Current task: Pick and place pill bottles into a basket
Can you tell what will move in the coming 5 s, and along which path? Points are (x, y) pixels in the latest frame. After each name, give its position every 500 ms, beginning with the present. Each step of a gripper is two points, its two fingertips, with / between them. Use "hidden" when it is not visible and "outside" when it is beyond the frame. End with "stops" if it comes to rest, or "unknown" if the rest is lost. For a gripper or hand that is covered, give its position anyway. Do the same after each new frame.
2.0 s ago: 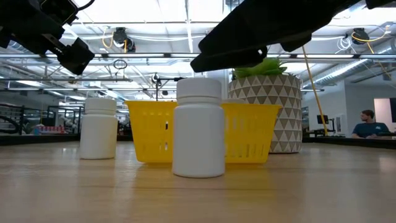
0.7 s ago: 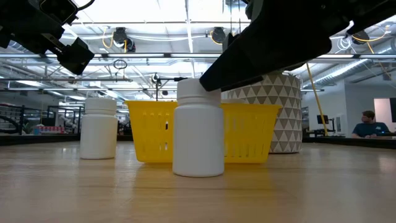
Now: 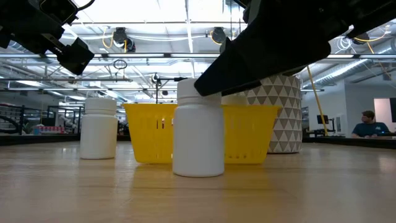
white pill bottle: (199, 128) (199, 128) (196, 88) (205, 50) (220, 71) (229, 93) (234, 101) (236, 100) (240, 111) (240, 117) (239, 122)
robot's left gripper: (92, 54)/(58, 27) (92, 54)/(58, 27) (92, 54)/(58, 27) (92, 54)/(58, 27) (92, 54)/(58, 27) (92, 54)/(58, 27) (92, 54)/(58, 27) (91, 54)/(56, 26) (88, 52)/(50, 23) (88, 52)/(50, 23) (93, 53)/(60, 27)
robot's right gripper: (189, 71)/(186, 86) (186, 70)/(184, 80) (180, 34)/(178, 50) (200, 2)/(197, 15) (213, 34)/(210, 41) (219, 51)/(217, 57) (224, 56)/(221, 63) (227, 56)/(224, 63) (233, 67)/(230, 75) (234, 68)/(230, 76) (234, 3)/(229, 21)

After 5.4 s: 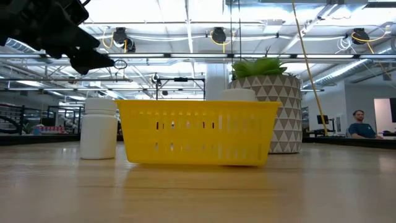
robot's left gripper: (115, 61)/(100, 43) (140, 86)/(135, 76) (157, 97)/(152, 88) (178, 111)/(178, 107) (189, 110)/(189, 106) (192, 116)/(193, 112) (192, 114)/(194, 109) (194, 112)/(195, 107) (195, 111)/(195, 108) (196, 122)/(197, 120) (197, 122)/(197, 119)

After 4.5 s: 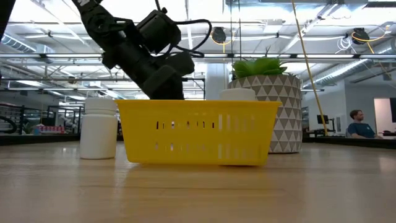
white pill bottle: hidden hidden hidden hidden hidden (187, 71) (189, 81) (191, 91) (194, 103) (196, 114) (198, 126)
robot's left gripper: (196, 122)/(197, 120) (197, 122)/(197, 119) (198, 120)/(197, 117) (200, 118)/(199, 115) (201, 103)/(200, 98) (193, 59)/(189, 49) (193, 58)/(189, 48) (201, 78)/(198, 69) (200, 89)/(197, 81) (204, 100)/(201, 94) (208, 110)/(206, 104)

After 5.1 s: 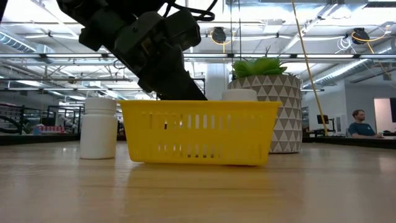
white pill bottle: (99, 129) (99, 129) (99, 129) (99, 129) (99, 129) (99, 129) (99, 129) (100, 128) (104, 123) (109, 118) (130, 76)
robot's left gripper: (208, 110)/(206, 104) (209, 111)/(205, 101) (205, 98)/(201, 89) (169, 49)/(160, 35) (128, 67)/(112, 60) (117, 89)/(96, 82) (116, 99)/(94, 92) (118, 115)/(98, 113) (118, 113)/(105, 111) (122, 104)/(110, 100) (143, 59)/(132, 52)

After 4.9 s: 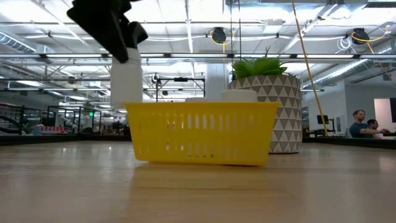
white pill bottle: (239, 126) (241, 126) (239, 126) (231, 126) stops
white pill bottle: (126, 79) (143, 67) (157, 73) (161, 101) (169, 113) (169, 120) (171, 128) stops
yellow plastic basket: (202, 133) (202, 133) (200, 133) (193, 133) (196, 133) (192, 133) stops
robot's left gripper: (139, 66)/(128, 59) (153, 56)/(144, 49) (167, 59)/(158, 51) (170, 85)/(161, 80) (174, 98)/(165, 95) (176, 101)/(169, 98) (178, 101)/(171, 99) (175, 98)/(168, 96) (170, 74)/(159, 67) (93, 53)/(63, 32) outside

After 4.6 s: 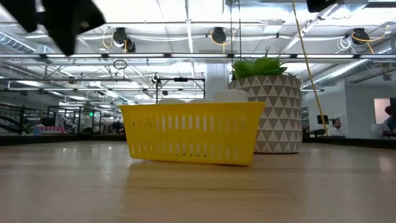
robot's left gripper: (69, 54)/(31, 30) outside outside outside outside outside outside outside outside outside outside
robot's right gripper: outside outside outside outside outside outside outside outside outside outside outside/(275, 9)

